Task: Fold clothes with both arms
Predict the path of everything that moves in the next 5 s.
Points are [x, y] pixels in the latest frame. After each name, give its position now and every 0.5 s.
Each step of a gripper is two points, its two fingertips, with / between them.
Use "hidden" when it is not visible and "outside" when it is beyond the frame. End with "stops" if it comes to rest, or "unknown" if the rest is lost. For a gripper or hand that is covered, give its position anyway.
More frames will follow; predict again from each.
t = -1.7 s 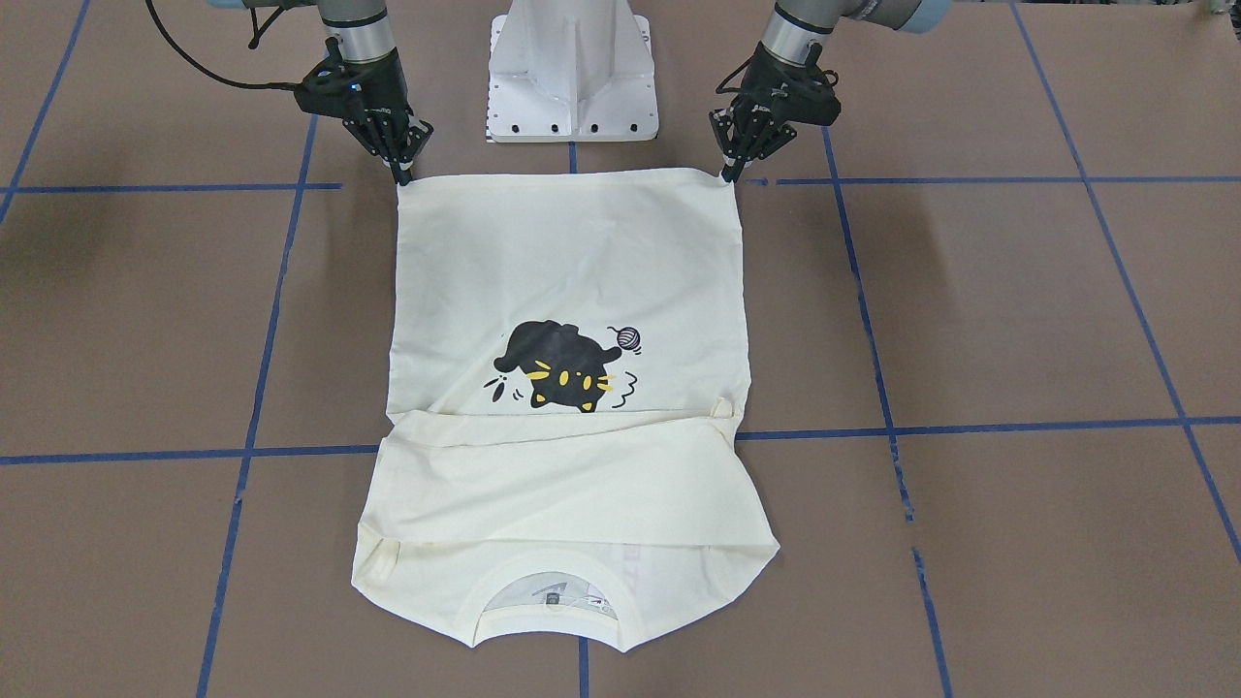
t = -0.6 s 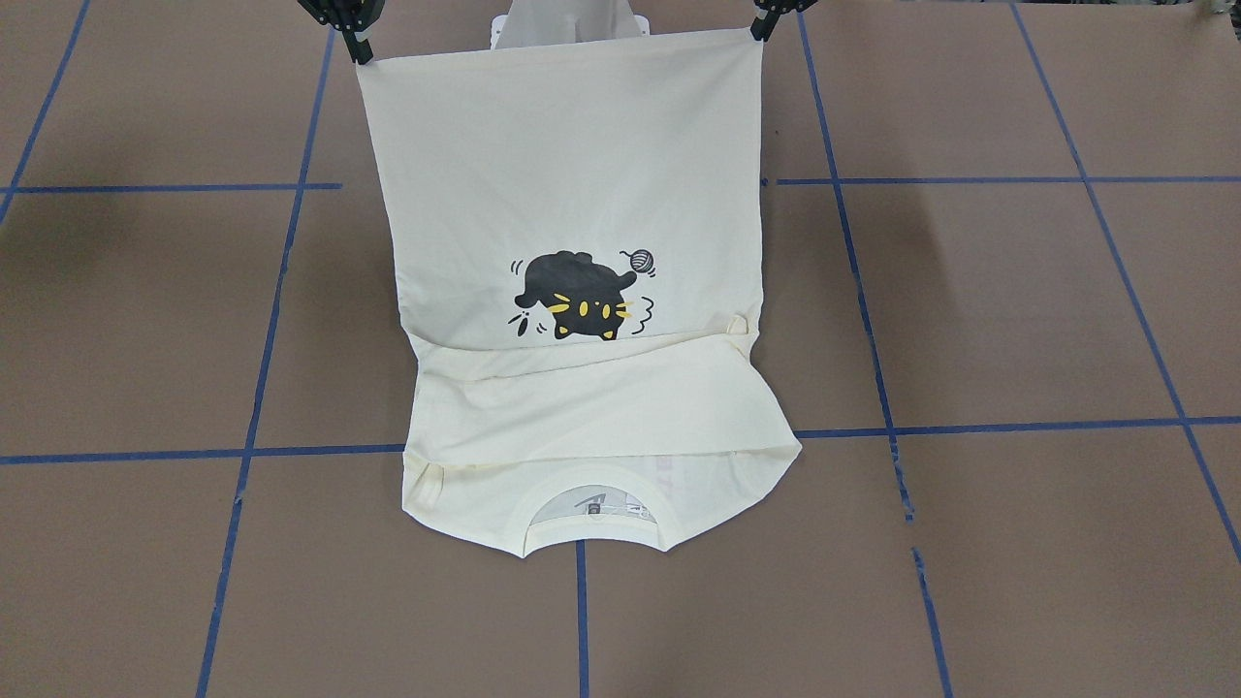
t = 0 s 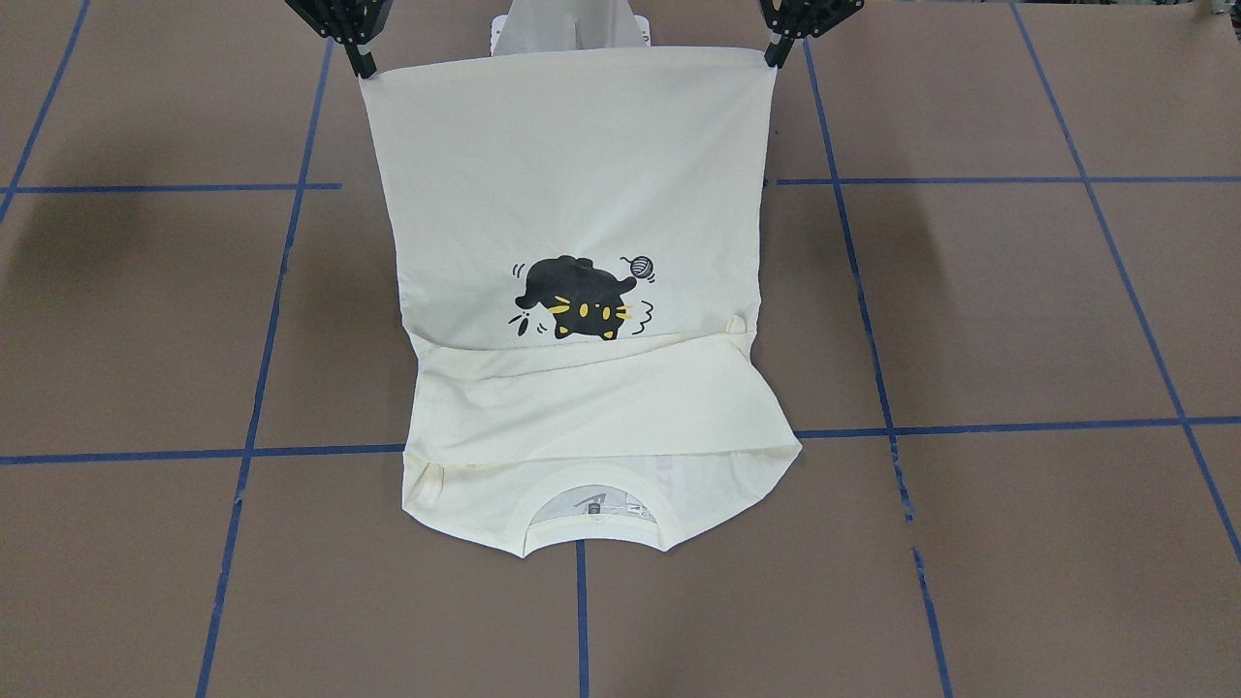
cream T-shirt with cat print: [582, 297] [585, 336] [589, 374] [591, 407] stops
robot's left gripper: [780, 90]/[778, 89] [790, 159]/[788, 158] [794, 245]/[792, 245] [808, 337]/[807, 337] [807, 405]/[806, 405] [807, 443]/[805, 443] [814, 445]/[790, 445] [820, 389]/[748, 377] [788, 314]/[727, 303] [769, 297]/[731, 293] [764, 297]/[734, 294]
robot's right gripper: [376, 94]/[375, 94] [379, 157]/[379, 157] [372, 244]/[372, 244] [362, 351]/[362, 351] [382, 421]/[382, 421] [383, 463]/[382, 463] [388, 471]/[374, 466] [385, 468]/[310, 456] [344, 456]/[259, 453] stops

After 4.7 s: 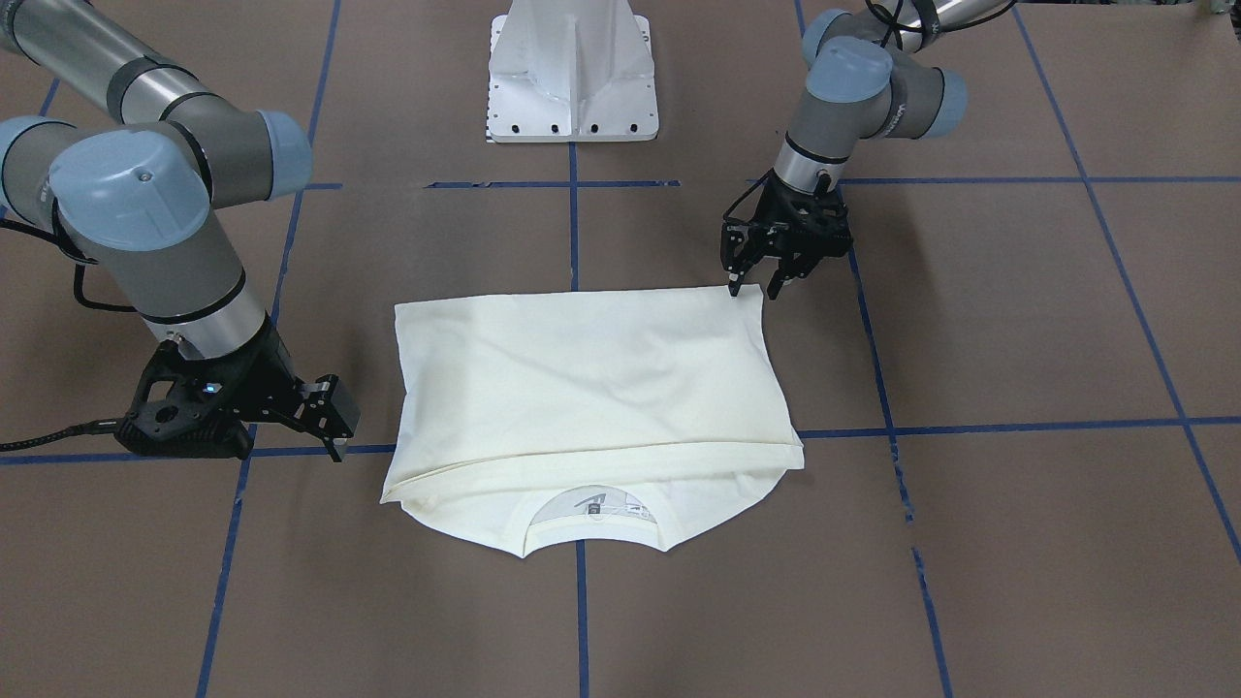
cream T-shirt with cat print: [591, 411] [591, 411] [591, 411] [604, 418] [633, 435] [671, 476] [688, 494] stops
robot's left gripper: [769, 297]/[732, 293] [758, 297]/[736, 295] [745, 295]/[744, 295] [758, 306]/[756, 305] [839, 395]/[837, 395] [881, 555]/[880, 555] [910, 606]/[882, 603] [980, 581]/[893, 557] [977, 543]/[891, 514] [972, 537]/[887, 508] [973, 534]/[888, 506]
robot's right gripper: [338, 454]/[251, 452] [337, 454]/[251, 452] [337, 454]/[251, 452] [337, 454]/[251, 451] [332, 454]/[247, 451] [320, 457]/[235, 453] [321, 456]/[236, 452] [355, 449]/[272, 443] [423, 446]/[352, 433] [487, 432]/[434, 416] [530, 405]/[486, 393]

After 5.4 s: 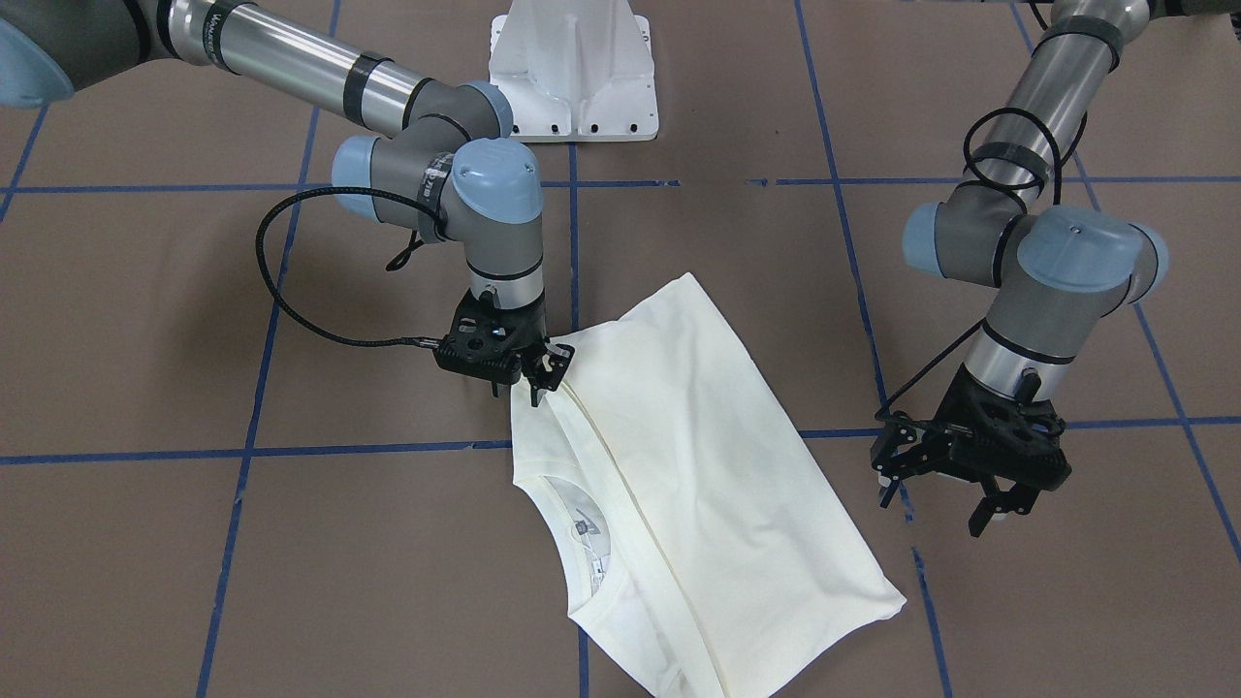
cream T-shirt with cat print: [690, 496] [690, 496] [668, 477] [642, 455] [616, 432] [597, 413] [581, 394] [572, 384] stops
robot's left gripper: [968, 531]/[885, 504] [969, 529]/[886, 502] [970, 529]/[887, 502] [969, 528]/[886, 502] [966, 526]/[883, 501] [956, 522]/[875, 497] [956, 519]/[874, 494] [961, 512]/[880, 487] [963, 509]/[882, 485] [963, 508]/[883, 484] [953, 505]/[873, 480]
robot's right gripper: [535, 402]/[499, 393] [538, 395]/[506, 388] [531, 393]/[512, 389] [524, 389]/[523, 388] [490, 312]/[488, 312] [467, 231]/[465, 231] [490, 217]/[453, 218] [501, 213]/[437, 222] [496, 220]/[434, 231] [483, 238]/[421, 246] [446, 269]/[381, 274]

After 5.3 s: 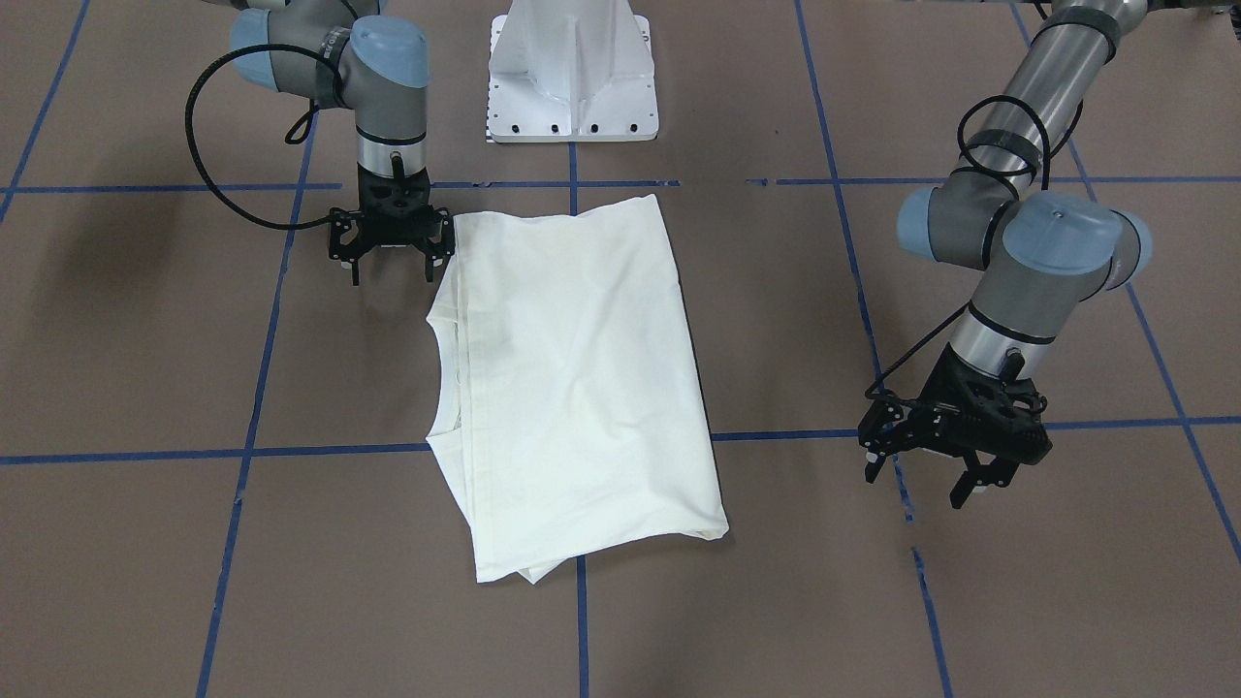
robot's left gripper: [950, 504]/[871, 479] [901, 468]/[827, 447] [765, 309]/[708, 292] [701, 231]/[656, 222] [679, 214]/[646, 215] [668, 203]/[642, 205] [656, 203]/[631, 206] [651, 205]/[628, 208] [643, 208]/[641, 208] stops
robot's right gripper: [427, 279]/[360, 282] [463, 266]/[392, 270] [465, 236]/[402, 243] [443, 235]/[389, 239] [443, 235]/[388, 239] [441, 237]/[387, 241] [441, 239]/[387, 243] [442, 239]/[388, 243] [442, 241]/[387, 244] [437, 246]/[385, 246] [432, 252]/[382, 245]

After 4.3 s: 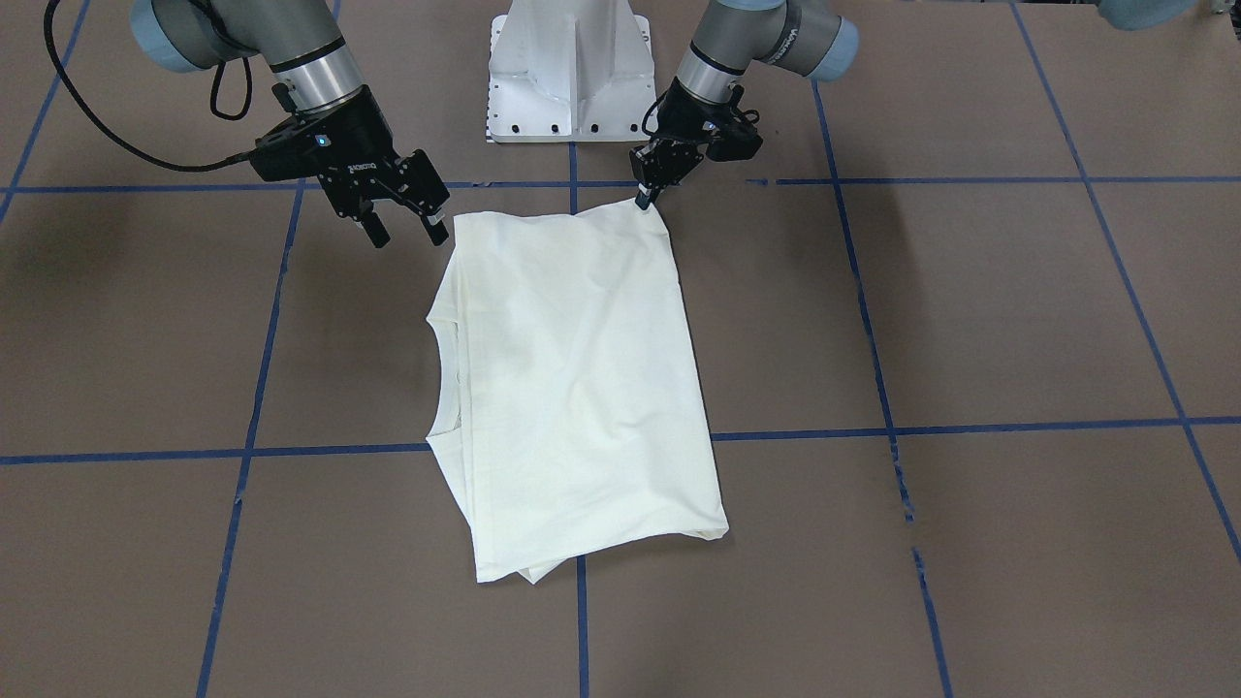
robot's left gripper: [642, 208]/[641, 208] [639, 204]/[637, 204] [638, 203]/[637, 203] [637, 203]/[636, 203] [635, 202]/[635, 202] [635, 201]/[634, 201] [634, 200]/[633, 200] [633, 199]/[632, 199] [632, 199]/[631, 199] [632, 197]/[630, 197] [629, 176]/[627, 176]
robot's right gripper: [440, 244]/[386, 246] [433, 250]/[382, 247] [433, 253]/[387, 242] [470, 235]/[426, 222] [490, 227]/[447, 209] [482, 245]/[437, 227] [481, 257]/[438, 239] [479, 264]/[440, 248] [481, 263]/[446, 249] [473, 259]/[464, 255] [474, 241]/[472, 240]

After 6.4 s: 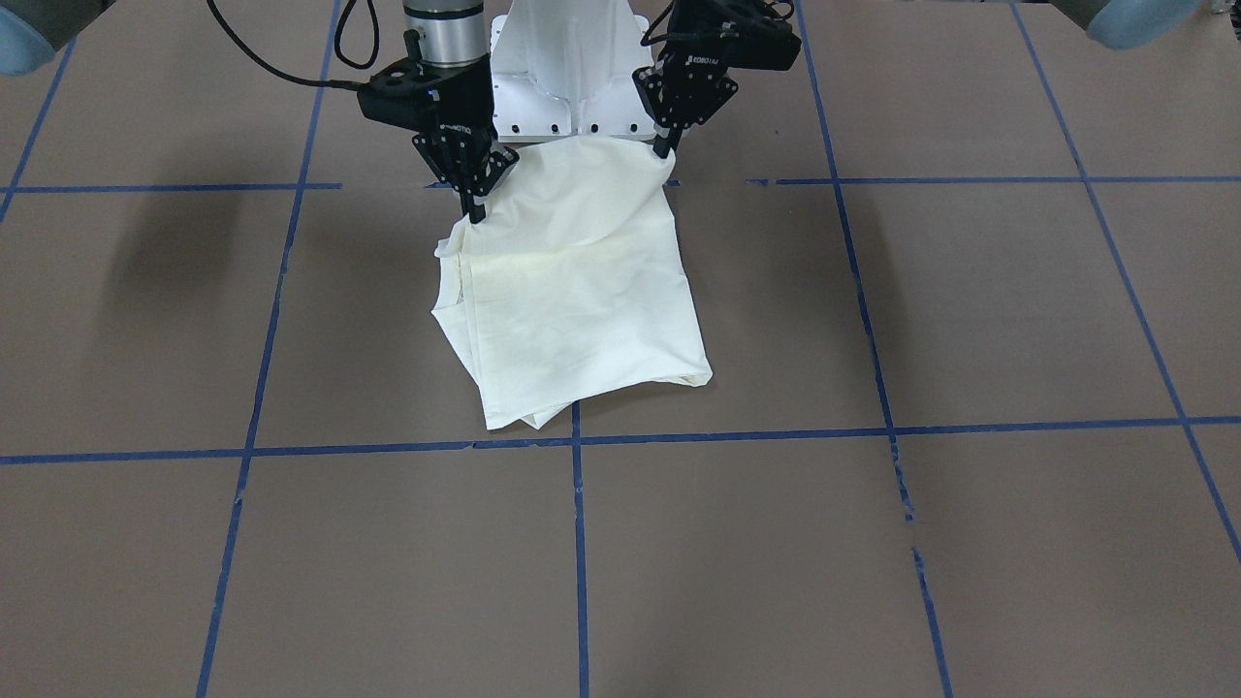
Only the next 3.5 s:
cream T-shirt with cat print: [570, 283] [569, 299] [568, 315] [566, 332] stops
robot's left gripper: [663, 155]/[661, 155] [671, 234]/[669, 235] [682, 293]/[680, 294] [685, 318]/[683, 319] [702, 309]/[667, 312] [748, 303]/[676, 300] stops
robot's right gripper: [475, 219]/[472, 218] [473, 293]/[470, 292] [488, 340]/[486, 339] [481, 358]/[479, 356] [513, 365]/[471, 352] [559, 319]/[491, 312] [560, 317]/[493, 317] [532, 362]/[464, 359]

